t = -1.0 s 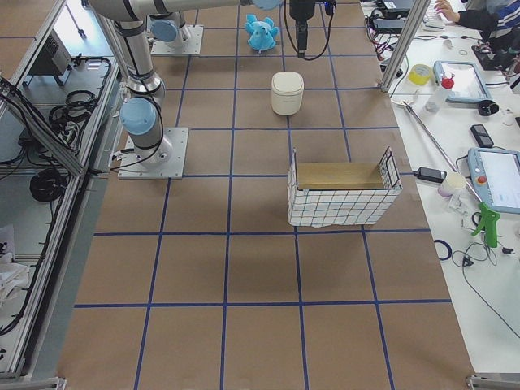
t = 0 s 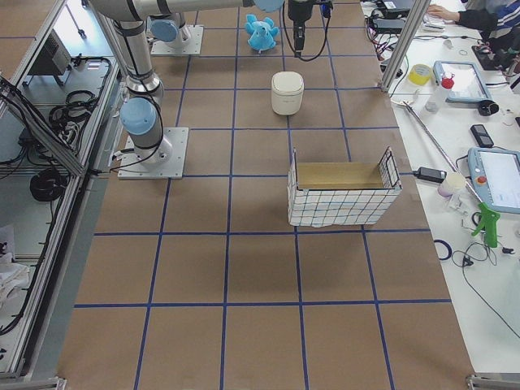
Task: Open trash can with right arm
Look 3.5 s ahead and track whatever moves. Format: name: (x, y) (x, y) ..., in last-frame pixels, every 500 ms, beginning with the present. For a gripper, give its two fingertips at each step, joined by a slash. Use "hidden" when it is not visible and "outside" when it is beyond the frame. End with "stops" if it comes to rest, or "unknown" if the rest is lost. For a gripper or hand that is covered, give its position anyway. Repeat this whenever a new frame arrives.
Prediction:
black robot gripper: (297, 58)/(297, 56) (293, 72)/(293, 70) (289, 86)/(289, 84) (287, 90)/(287, 88) (291, 83)/(291, 82) (301, 66)/(301, 65) (307, 58)/(307, 56) (309, 58)/(309, 57)

